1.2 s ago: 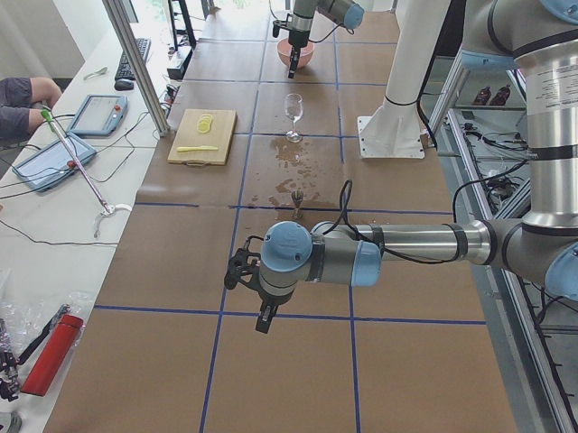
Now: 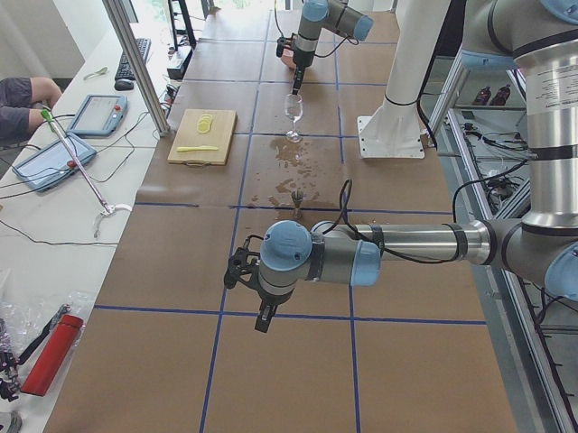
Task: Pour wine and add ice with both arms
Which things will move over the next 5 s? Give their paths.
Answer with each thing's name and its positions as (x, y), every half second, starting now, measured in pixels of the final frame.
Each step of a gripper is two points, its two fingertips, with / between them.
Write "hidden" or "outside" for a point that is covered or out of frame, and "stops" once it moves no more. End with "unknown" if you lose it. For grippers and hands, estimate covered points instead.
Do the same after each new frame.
small clear ice cube: (294, 95) (294, 104) (294, 113) stops
robot's left gripper: (264, 322)/(277, 289) (263, 322)/(276, 289) (262, 321)/(275, 288) (263, 323)/(276, 290) (268, 327)/(280, 293) (282, 332)/(290, 297) (284, 330)/(290, 295) (281, 328)/(288, 293) stops
robot's right gripper: (295, 94)/(296, 89) (296, 96)/(298, 83) (289, 82)/(290, 70) (276, 54)/(274, 42) (268, 29)/(264, 19) (274, 11)/(270, 1) (296, 9)/outside stops

